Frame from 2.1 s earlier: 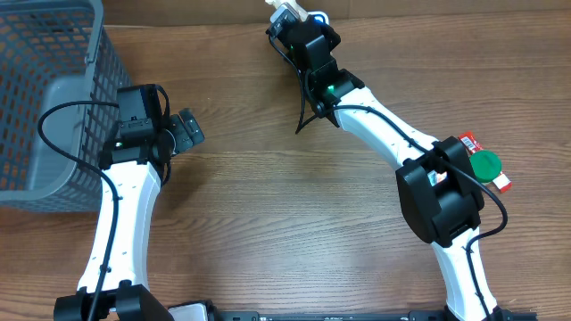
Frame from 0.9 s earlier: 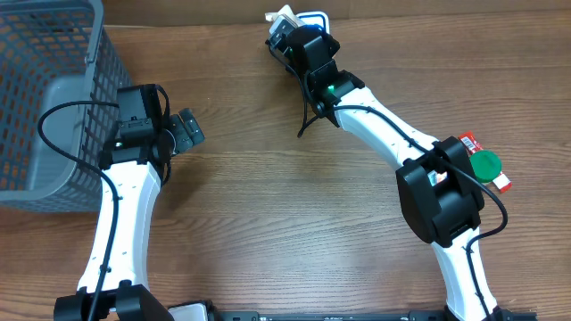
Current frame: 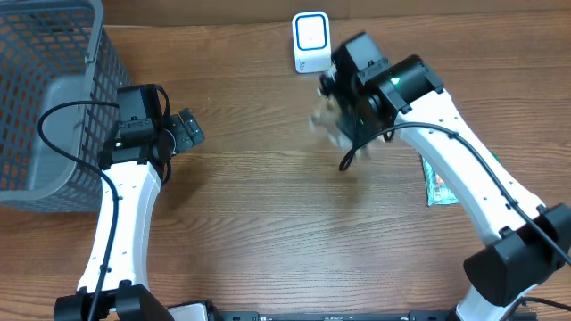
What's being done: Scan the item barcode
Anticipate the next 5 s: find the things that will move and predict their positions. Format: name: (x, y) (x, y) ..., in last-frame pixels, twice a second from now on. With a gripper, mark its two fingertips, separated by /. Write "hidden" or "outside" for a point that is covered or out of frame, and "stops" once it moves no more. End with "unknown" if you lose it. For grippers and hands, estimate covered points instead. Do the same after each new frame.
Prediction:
beige and brown snack pouch: (338, 122) (355, 162) (363, 188) (365, 191) (375, 192) stops
robot's right gripper: (359, 135)/(367, 128) (380, 178)/(393, 168) (366, 151)/(406, 137) (322, 163)/(354, 165) (350, 195)/(382, 196) (359, 183)/(402, 178) (351, 167)/(393, 162) (349, 163)/(391, 159) (349, 163)/(391, 159) (350, 146)/(395, 143) (387, 125)/(442, 123)

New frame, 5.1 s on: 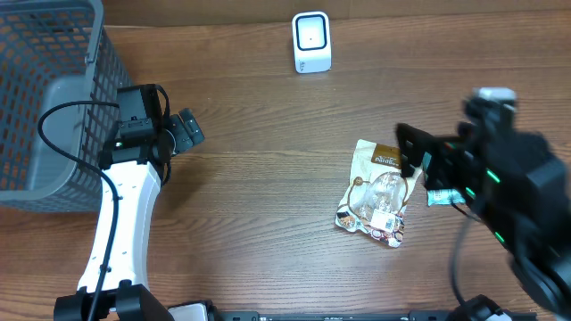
robot's right gripper: (403, 129)/(460, 127) (477, 182)/(534, 182) (481, 173)/(530, 176) (492, 184)/(538, 168) (454, 174)/(496, 167) (429, 181)/(472, 180) (424, 185)/(475, 176) (443, 180)/(496, 177) stops

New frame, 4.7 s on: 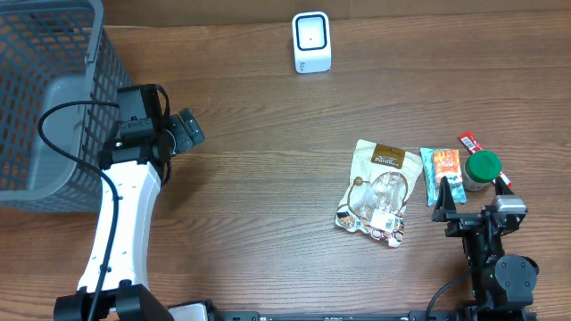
robot's left gripper: (149, 147)/(189, 126) (149, 147)/(189, 126) (149, 147)/(189, 126) (119, 135)/(165, 109) (100, 157)/(151, 130) (116, 234)/(167, 207) (117, 279)/(169, 251) (111, 288)/(163, 261) (100, 230)/(154, 215) (122, 180)/(170, 178) (150, 181)/(189, 174)

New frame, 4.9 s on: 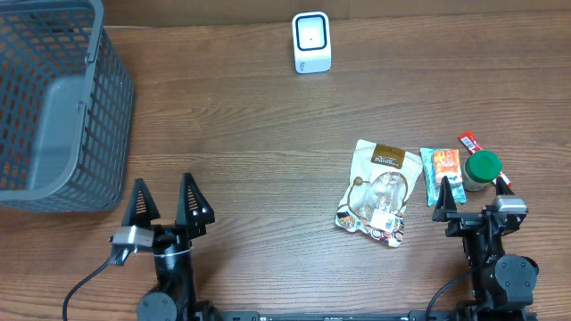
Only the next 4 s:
robot's left gripper: (144, 179)/(184, 174) (164, 196)/(202, 183) (163, 192)/(211, 187) (169, 190)/(217, 188) stops

